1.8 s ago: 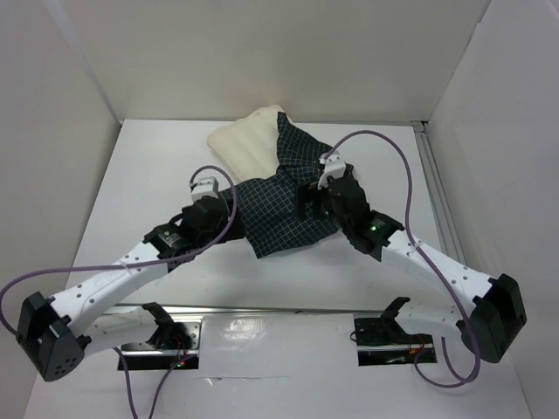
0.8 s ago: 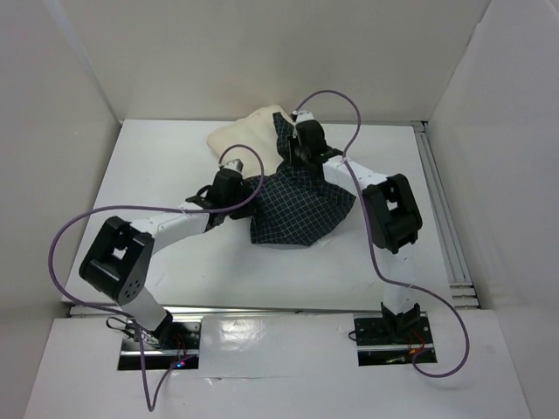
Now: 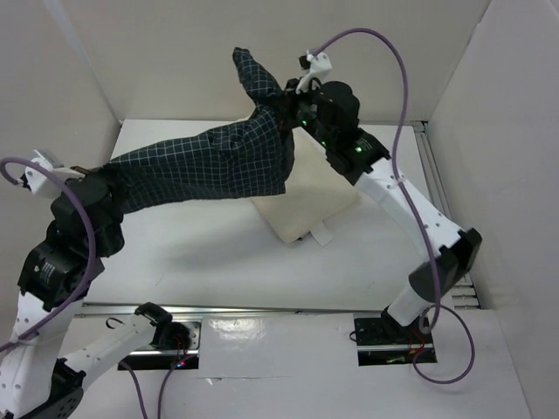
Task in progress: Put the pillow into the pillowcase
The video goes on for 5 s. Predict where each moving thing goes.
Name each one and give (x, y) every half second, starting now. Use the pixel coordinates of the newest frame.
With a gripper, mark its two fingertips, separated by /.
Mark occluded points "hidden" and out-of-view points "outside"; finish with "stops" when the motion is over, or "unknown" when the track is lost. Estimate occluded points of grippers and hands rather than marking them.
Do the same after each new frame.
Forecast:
cream pillow: (283, 171) (283, 171) (283, 171) (283, 171) (350, 179) (364, 181) stops
dark plaid pillowcase: (216, 154) (209, 182) (205, 201) (208, 199) (243, 187) (239, 197) (238, 198) (239, 196) (233, 192) (235, 195) (236, 196)
robot's left gripper: (113, 169)/(113, 169) (100, 217)/(120, 192) (157, 198)/(182, 181) (197, 205)/(221, 195) (200, 180)/(223, 170) (188, 198)/(212, 188) (198, 201)/(223, 191) (198, 225)/(222, 214) (171, 197)/(191, 182) (170, 190)/(194, 177) (206, 179)/(233, 173)
robot's right gripper: (270, 101)/(270, 101) (234, 175)/(257, 168) (317, 128)/(343, 129) (314, 160)/(314, 160) (382, 175)/(383, 175) (386, 165)/(413, 174) (304, 164)/(331, 160) (273, 192)/(295, 185) (256, 228)/(276, 219) (267, 186)/(293, 178) (327, 123)/(351, 125)

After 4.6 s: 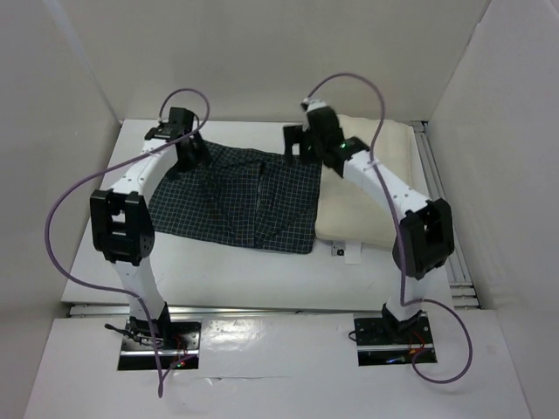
cream pillow: (365, 182) (365, 182) (365, 182) (365, 182) (361, 176) (373, 147) (322, 167) (356, 189) (362, 212) (362, 212) (364, 206)
dark plaid pillowcase: (236, 196) (236, 196) (236, 196) (236, 196) (236, 195) (237, 196) (237, 197) (246, 205) stops
robot's left gripper: (180, 177)/(205, 166) (206, 183)/(233, 177) (211, 188)/(237, 182) (214, 184)/(240, 178) (215, 184)/(240, 178) (213, 184)/(239, 178) (194, 180)/(219, 170) (201, 190)/(226, 181) (210, 193)/(236, 186) stops
robot's right gripper: (285, 156)/(312, 152) (328, 134)/(352, 136) (325, 138)/(349, 136) (327, 147)/(352, 145) (339, 147)/(339, 147) (357, 111)/(357, 111) (301, 187)/(301, 186) (322, 192)/(323, 191) (304, 181)/(330, 169) (305, 172)/(330, 176) (321, 173)/(321, 173)

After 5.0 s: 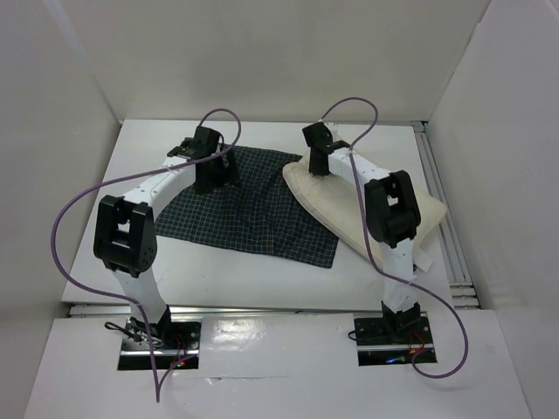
cream pillow: (364, 206) (386, 199) (387, 196) (388, 197) (388, 199) (374, 211) (354, 229) (346, 221) (340, 219) (325, 225) (327, 220)
dark plaid pillowcase: (248, 203) (249, 203) (249, 203) (248, 205) (247, 205) (247, 202) (247, 198) (238, 194) (232, 199) (223, 208) (223, 215)
robot's left gripper: (212, 191)/(238, 185) (256, 189)/(280, 191) (271, 192)/(293, 196) (257, 208)/(277, 213) (261, 210)/(261, 210) (254, 186)/(254, 186) (252, 183)/(252, 183) (251, 198)/(251, 198) (259, 187)/(259, 187) (240, 199)/(240, 199) (227, 201)/(227, 201)
robot's right gripper: (321, 173)/(321, 173) (352, 156)/(352, 156) (356, 154)/(357, 154) (358, 157)/(358, 157) (357, 160)/(357, 160) (343, 178)/(343, 178) (305, 225)/(306, 224) (295, 205)/(295, 205) (285, 213)/(285, 213) (279, 244)/(279, 244) (293, 214)/(293, 214)

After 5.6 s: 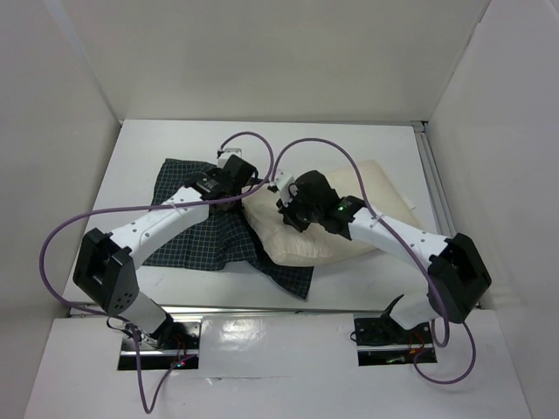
cream pillow: (331, 214) (329, 219) (328, 224) (328, 224) (324, 216) (314, 207) (308, 203) (308, 201) (304, 205) stops
dark plaid pillowcase: (222, 223) (222, 223) (222, 223) (222, 223) (219, 221) (213, 218) (206, 217) (206, 220) (199, 230) (194, 232) (194, 232)
robot's left gripper: (229, 204)/(229, 204) (229, 201)/(229, 201) (222, 202)/(222, 202) (223, 201)/(223, 201) (231, 211)/(231, 211) (235, 212)/(235, 212) (232, 210)/(232, 210) (234, 205)/(234, 205) (213, 206)/(243, 204) (201, 163)/(227, 159) (214, 166)/(239, 169)
robot's right gripper: (284, 220)/(284, 219) (282, 232)/(282, 232) (290, 237)/(290, 237) (289, 245)/(289, 245) (276, 206)/(276, 206) (260, 203)/(261, 203) (256, 191)/(256, 191) (247, 199)/(247, 199) (237, 212)/(245, 210) (246, 186)/(266, 175) (276, 183)/(290, 170)

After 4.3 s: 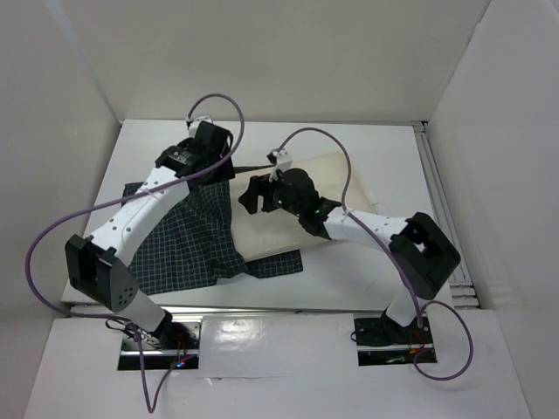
cream pillow: (301, 207) (301, 207) (302, 208) (302, 208) (314, 207) (320, 206) (319, 206) (314, 207) (292, 224) (287, 227) (287, 227)
dark plaid pillowcase: (194, 232) (194, 232) (194, 232) (194, 232) (213, 214) (223, 204) (223, 204) (223, 195) (236, 174) (243, 170) (246, 171)
robot's left gripper: (200, 178)/(226, 173) (216, 160)/(243, 162) (224, 177)/(240, 179) (241, 175)/(241, 175) (272, 150)/(272, 150) (275, 151)/(275, 151) (275, 150)/(275, 150) (281, 143)/(281, 143) (300, 165)/(300, 165) (275, 157)/(300, 165) (200, 198)/(229, 189)
robot's right gripper: (240, 198)/(260, 191) (276, 181)/(292, 169) (272, 191)/(284, 177) (277, 184)/(277, 184) (271, 185)/(271, 185) (297, 177)/(320, 161) (296, 179)/(296, 179) (295, 177)/(295, 177) (282, 189)/(282, 189) (286, 189)/(305, 182) (253, 210)/(269, 185)

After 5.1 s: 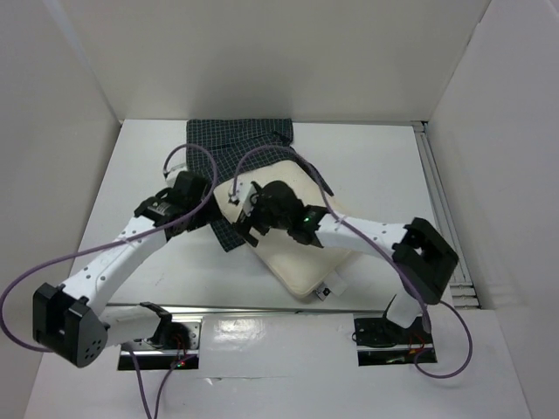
cream pillow: (287, 227) (291, 219) (296, 206) (297, 210) (297, 210) (281, 206) (268, 197) (335, 214) (343, 242) (335, 236) (333, 234)
dark plaid pillowcase: (246, 171) (251, 164) (256, 160) (254, 161) (253, 161) (231, 162) (189, 181) (264, 165) (354, 169) (341, 167) (338, 165)
robot's left gripper: (187, 225)/(216, 214) (177, 240)/(203, 224) (197, 230)/(221, 217) (208, 213)/(229, 202) (227, 205)/(229, 204) (236, 212)/(236, 212) (233, 239)/(233, 239) (292, 205)/(292, 205) (290, 218)/(290, 218) (282, 213)/(282, 213) (276, 204)/(276, 204)
robot's right gripper: (237, 232)/(250, 205) (252, 214)/(252, 214) (263, 189)/(263, 189) (262, 193)/(262, 193) (261, 193)/(261, 193) (240, 196)/(240, 196) (241, 196)/(241, 196) (302, 201)/(302, 201) (316, 210)/(329, 215) (283, 196)/(311, 197) (277, 180)/(304, 175)

